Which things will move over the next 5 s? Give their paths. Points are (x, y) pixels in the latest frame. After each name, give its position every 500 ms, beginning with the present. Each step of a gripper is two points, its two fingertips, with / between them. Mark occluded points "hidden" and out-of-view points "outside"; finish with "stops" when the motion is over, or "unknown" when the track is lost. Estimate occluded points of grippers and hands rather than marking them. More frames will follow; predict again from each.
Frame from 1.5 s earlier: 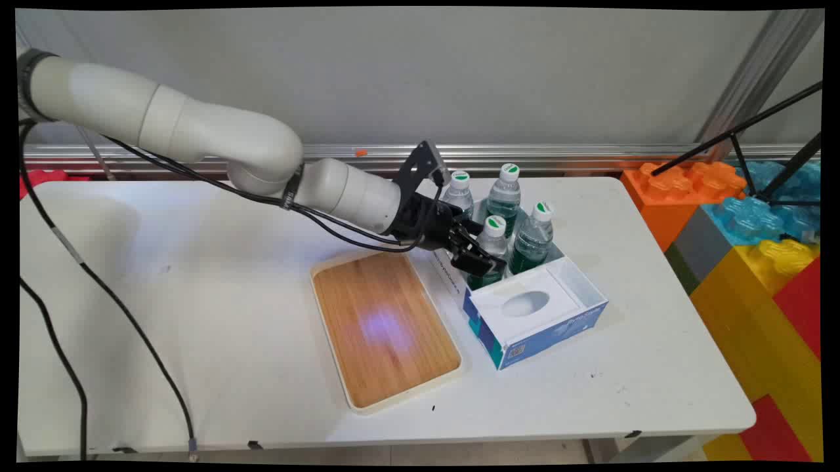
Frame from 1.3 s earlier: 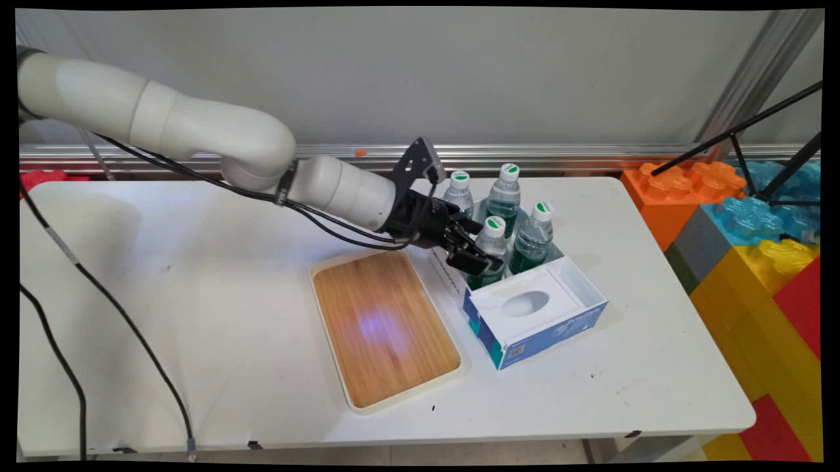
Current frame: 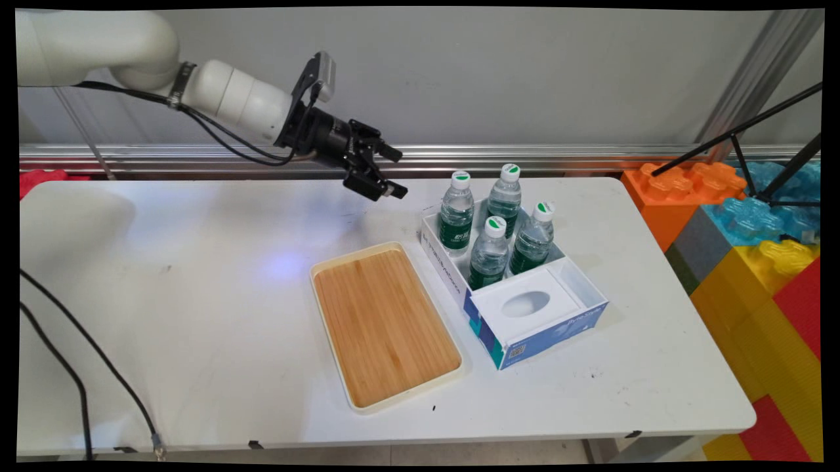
water bottle with green label: (455, 214) (455, 214) (455, 214) (455, 214) (455, 213) (454, 206) (434, 176) (391, 202) (369, 257) (362, 302) (360, 336)
black two-finger gripper: (404, 193)/(400, 156) (423, 207)/(422, 170) (441, 216)/(441, 181) (457, 220)/(453, 187) (467, 219)/(462, 192) (465, 209)/(460, 183) (445, 178)/(441, 152) (400, 204)/(399, 174) (374, 261)/(377, 227) (366, 310)/(371, 273) (364, 345)/(371, 308)

